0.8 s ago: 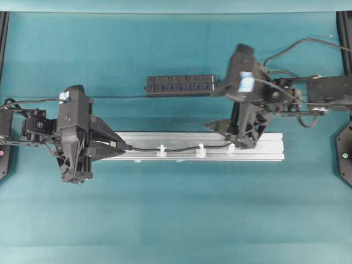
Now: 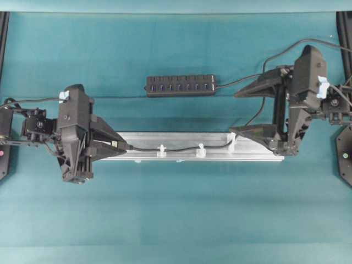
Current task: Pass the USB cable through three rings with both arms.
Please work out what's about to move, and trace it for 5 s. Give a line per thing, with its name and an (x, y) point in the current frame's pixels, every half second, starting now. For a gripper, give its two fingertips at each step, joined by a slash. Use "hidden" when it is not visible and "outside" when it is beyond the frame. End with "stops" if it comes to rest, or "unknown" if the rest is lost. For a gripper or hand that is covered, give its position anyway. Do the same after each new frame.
robot's right gripper: (234, 129)/(238, 95) (235, 130)/(239, 96) (233, 131)/(238, 98) (232, 132)/(237, 99) (232, 132)/(237, 99) (231, 132)/(236, 99) stops

